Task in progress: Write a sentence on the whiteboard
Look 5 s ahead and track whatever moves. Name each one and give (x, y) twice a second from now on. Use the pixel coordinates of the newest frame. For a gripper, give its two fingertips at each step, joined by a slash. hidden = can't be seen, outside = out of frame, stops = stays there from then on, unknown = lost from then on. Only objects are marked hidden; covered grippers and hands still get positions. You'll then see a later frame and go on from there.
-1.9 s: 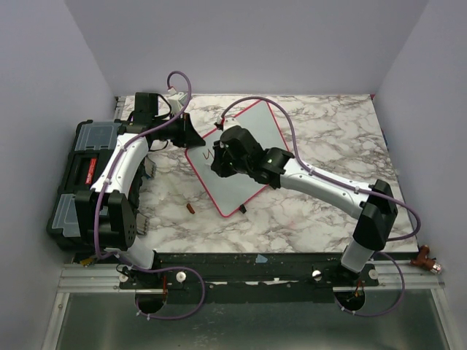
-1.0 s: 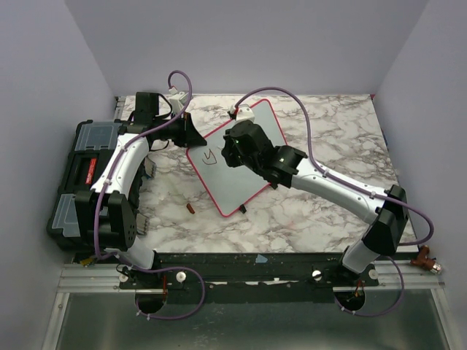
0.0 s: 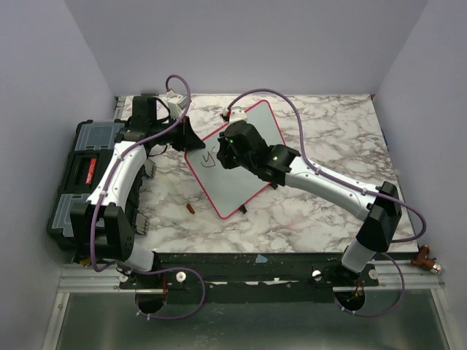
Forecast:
white marker pen: (222, 154) (225, 160) (227, 157) (224, 151) (225, 152) (231, 149) (231, 149) (231, 149) (232, 152) (235, 155) (235, 149)
robot's right gripper: (219, 156)/(221, 155) (223, 161)/(225, 160) (226, 155)/(228, 154) (222, 150)/(224, 149) (221, 156)/(223, 155) (231, 145)/(233, 144) (231, 147)/(233, 146) (228, 149)/(230, 148) (229, 153)/(231, 153) (233, 156)/(235, 156) (233, 148)/(234, 147)

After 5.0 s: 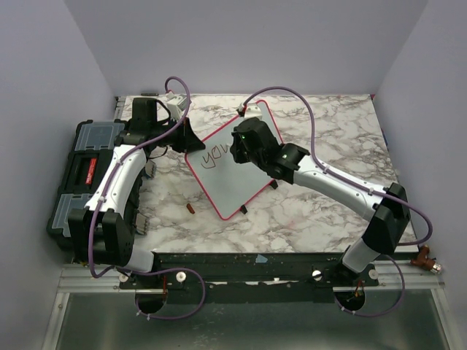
white marker pen: (235, 149) (237, 152) (239, 155) (246, 151) (254, 144) (258, 145) (256, 142) (249, 139) (245, 140) (242, 136) (241, 138)
robot's right gripper: (233, 148)/(235, 148) (231, 145)/(232, 145) (236, 154)/(237, 154) (237, 156)/(239, 155) (251, 144)/(253, 143) (255, 145)/(257, 144) (253, 141)/(255, 141) (246, 139)/(248, 138) (242, 139)/(244, 139) (238, 134)/(240, 134) (237, 137)/(239, 137)

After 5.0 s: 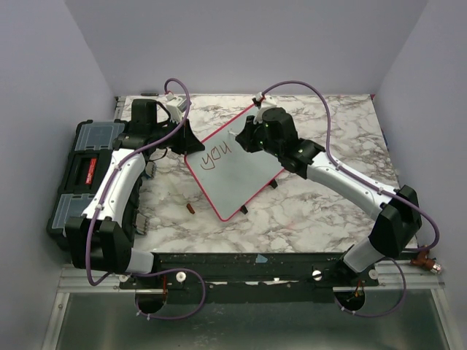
white marker pen: (241, 138) (242, 130) (244, 134) (246, 138) (246, 141) (244, 143) (244, 144) (247, 151) (247, 149) (246, 147) (245, 143)
robot's right gripper: (237, 138)/(239, 138) (239, 130)/(241, 129) (249, 132)/(251, 131) (246, 138)/(247, 137) (243, 140)/(244, 140) (241, 143)/(243, 142) (242, 144)/(243, 143) (244, 151)/(246, 150) (245, 153)/(246, 152) (243, 148)/(244, 147) (242, 143)/(244, 142)

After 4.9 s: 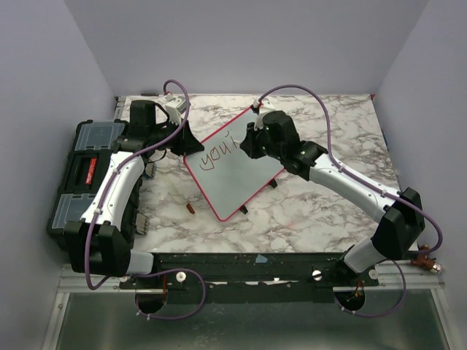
white marker pen: (244, 145) (245, 138) (256, 136) (254, 139) (252, 141) (252, 139) (251, 138) (250, 139) (251, 143) (258, 142) (271, 140)
robot's right gripper: (242, 145)/(244, 144) (243, 138)/(245, 138) (253, 136)/(254, 136) (253, 139)/(254, 138) (249, 142)/(251, 141) (250, 140)/(251, 140) (249, 137)/(251, 137) (246, 139)/(248, 139) (248, 146)/(249, 145) (254, 143)/(256, 142) (270, 136)/(272, 135)

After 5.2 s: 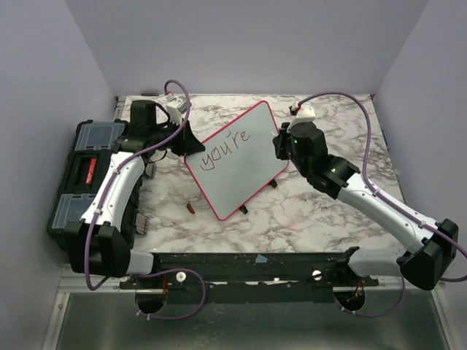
white marker pen: (279, 140) (264, 158) (248, 177) (230, 192) (222, 191) (216, 188) (212, 189) (215, 198) (213, 193) (218, 189) (214, 192)
robot's right gripper: (276, 139)/(277, 139) (271, 148)/(272, 148) (245, 177)/(247, 176) (227, 192)/(229, 191) (220, 194)/(222, 193) (212, 187)/(214, 186) (211, 188)/(213, 187) (216, 199)/(218, 198) (218, 194)/(219, 193) (218, 186)/(220, 185) (217, 190)/(219, 189)

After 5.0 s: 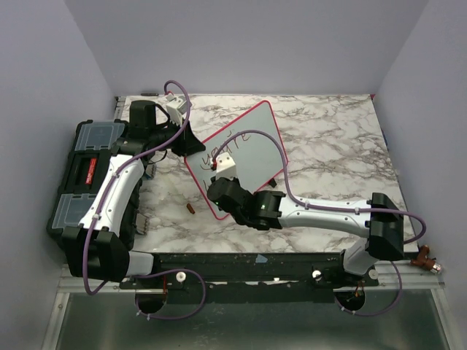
white marker pen: (214, 192) (215, 198) (214, 193) (213, 187) (216, 188) (224, 184) (223, 183) (222, 184) (222, 188) (223, 188) (225, 180)
robot's right gripper: (217, 190)/(219, 189) (221, 196)/(222, 195) (221, 186)/(222, 185) (218, 186)/(219, 186) (219, 190)/(220, 189) (228, 180)/(230, 179) (223, 180)/(225, 180) (221, 182)/(223, 181) (227, 190)/(228, 189) (227, 188)/(228, 187) (225, 176)/(226, 175)

